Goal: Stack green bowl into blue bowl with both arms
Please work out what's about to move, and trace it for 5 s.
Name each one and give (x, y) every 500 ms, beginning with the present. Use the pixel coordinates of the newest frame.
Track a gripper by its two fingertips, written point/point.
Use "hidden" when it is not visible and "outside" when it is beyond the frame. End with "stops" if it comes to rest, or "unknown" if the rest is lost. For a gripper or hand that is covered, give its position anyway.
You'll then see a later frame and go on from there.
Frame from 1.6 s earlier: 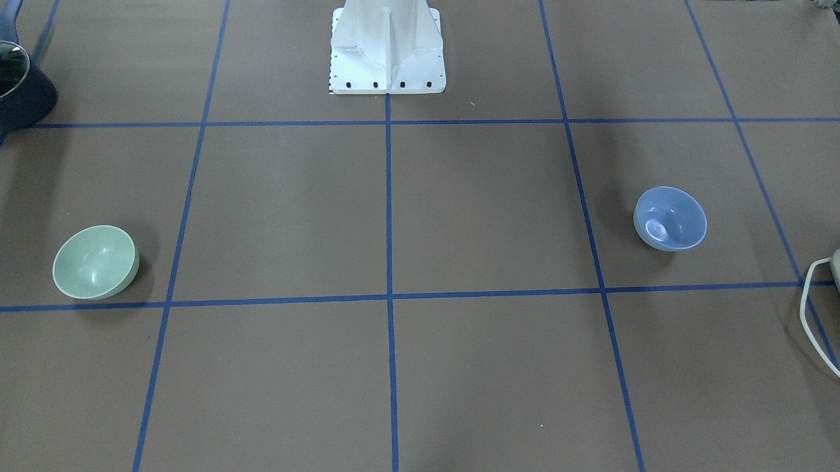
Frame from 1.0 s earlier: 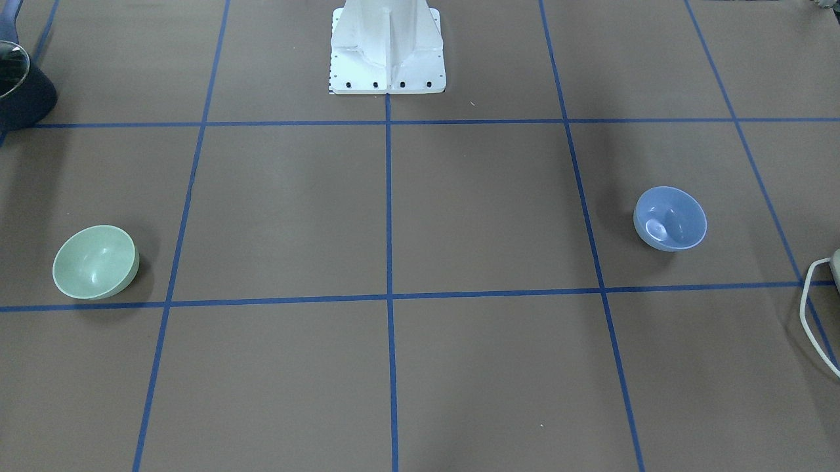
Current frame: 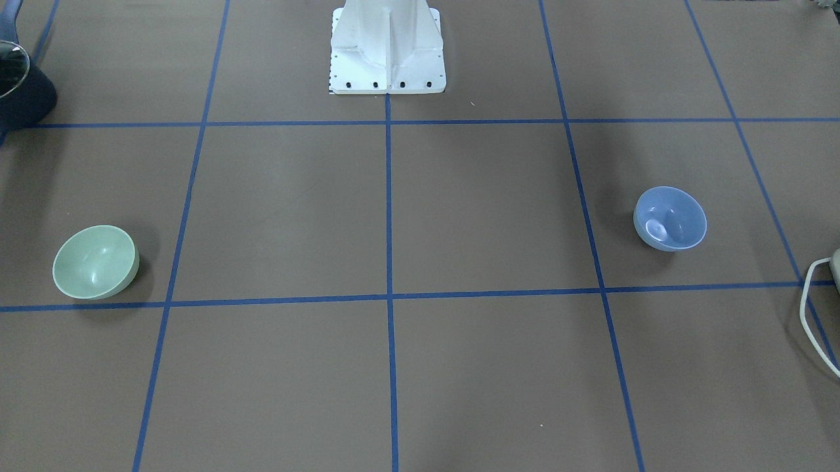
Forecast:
blue bowl: (669, 219) (669, 219) (669, 219) (663, 220) (624, 223) (585, 227) (545, 230) (479, 221) (413, 212) (381, 207) (385, 208)
robot's left gripper: outside outside/(810, 197) (776, 215)/(731, 213) (722, 228)/(680, 222) (692, 232)/(685, 231) (664, 225)/(662, 225) (573, 236)/(571, 236) (450, 215)/(448, 215) (414, 210)/(412, 210) (416, 211)/(414, 211) (434, 216)/(416, 215)
robot's right gripper: outside outside outside outside stops

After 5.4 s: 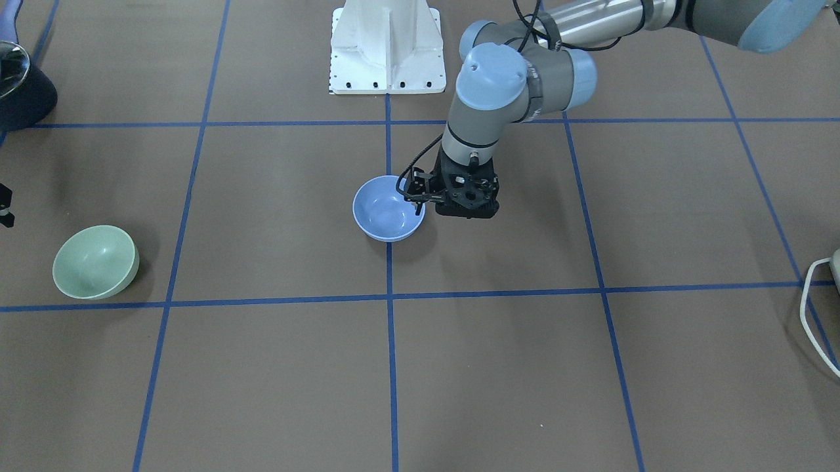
green bowl: (96, 262) (96, 262) (96, 262) (96, 262) (96, 262) (97, 261) (99, 259) (100, 258) (109, 256) (122, 253) (212, 234)
robot's left gripper: (465, 217)/(422, 213) (627, 240)/(571, 230) outside/(820, 225) outside outside outside outside outside stops
robot's right gripper: (4, 222)/outside (20, 221)/outside (16, 215)/outside (17, 216)/outside (19, 233)/outside (46, 259)/outside (76, 268)/(30, 289) (73, 273)/(56, 281) (57, 274)/(54, 275) (79, 269)/(77, 270) (220, 232)/(218, 232)

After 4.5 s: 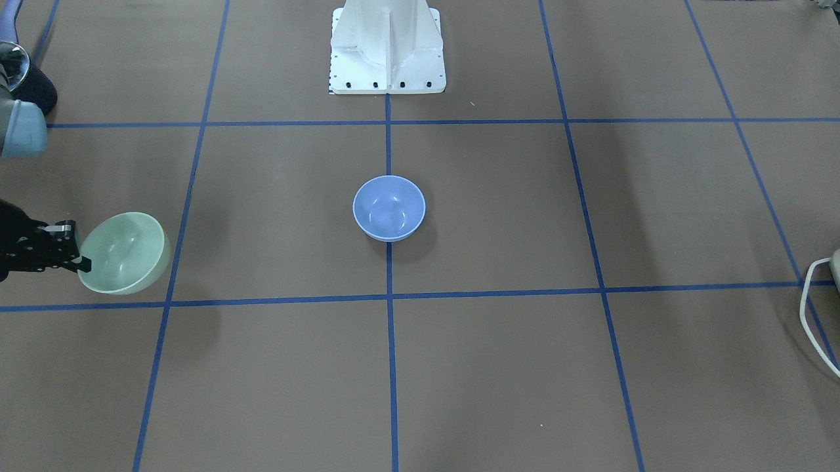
green bowl: (123, 253) (219, 232) (315, 211) (395, 195) (394, 198) (393, 202) stops
robot's right gripper: (88, 266)/(85, 267) (232, 229)/(230, 230) (338, 196)/(336, 196) (358, 197)/(356, 197) (356, 202)/(354, 202) (357, 208)/(355, 208) (358, 209)/(355, 209) (353, 207)/(351, 207) (354, 207)/(351, 207) (366, 207)/(337, 209) (267, 248)/(211, 254)

